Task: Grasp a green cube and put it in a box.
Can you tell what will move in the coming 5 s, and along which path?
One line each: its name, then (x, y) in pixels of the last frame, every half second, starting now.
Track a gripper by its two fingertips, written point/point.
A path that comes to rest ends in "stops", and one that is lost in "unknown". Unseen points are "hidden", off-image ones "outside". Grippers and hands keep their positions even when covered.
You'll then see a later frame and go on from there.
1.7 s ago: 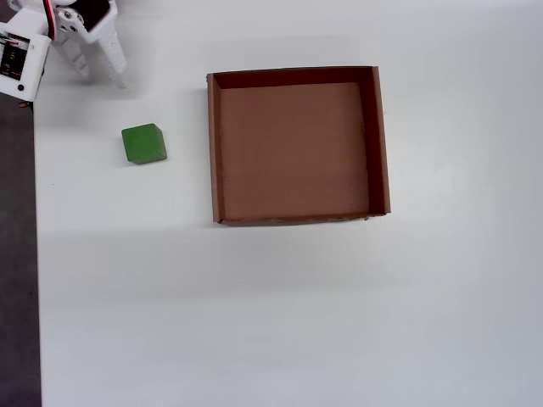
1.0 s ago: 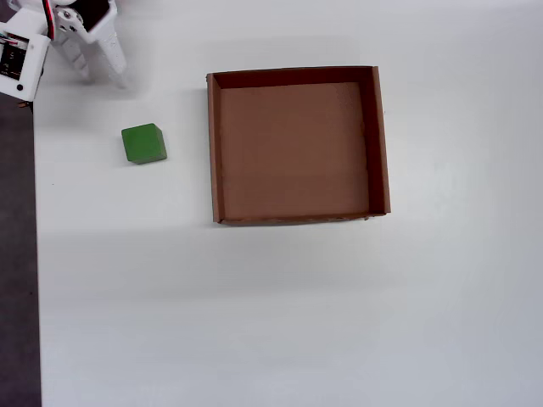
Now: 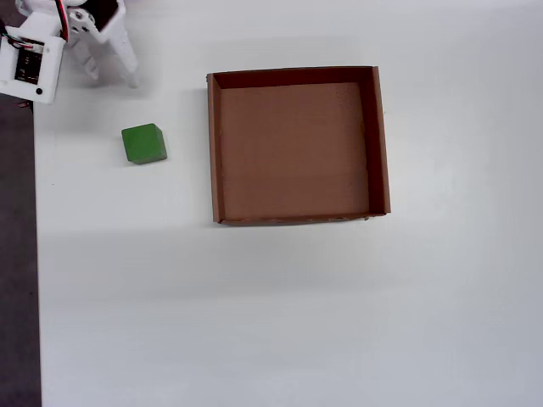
gripper: (92, 77)/(104, 85) (106, 89)/(122, 93) (113, 109)/(129, 113) (114, 119)/(131, 122) (114, 122)/(140, 127) (110, 128)/(137, 130) (101, 146)/(128, 149) (109, 163)/(136, 165) (122, 166)/(148, 167) (123, 164)/(139, 164) (123, 162)/(133, 162)

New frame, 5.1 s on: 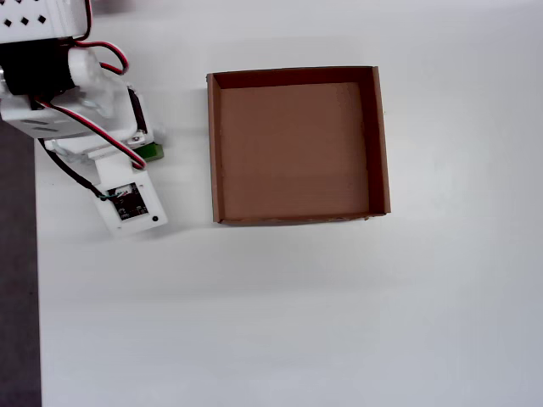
green cube: (141, 142) (152, 117) hidden hidden (255, 102) (253, 112) stops
gripper: (123, 162)/(133, 163) (129, 140)/(140, 140) (178, 115)/(189, 113) (225, 104)/(236, 100) (240, 131)/(250, 128) (239, 137)/(249, 134) (243, 136)/(253, 133) (243, 137)/(259, 132) (171, 130)/(190, 130) (93, 84)/(108, 91) (82, 67)/(95, 76)

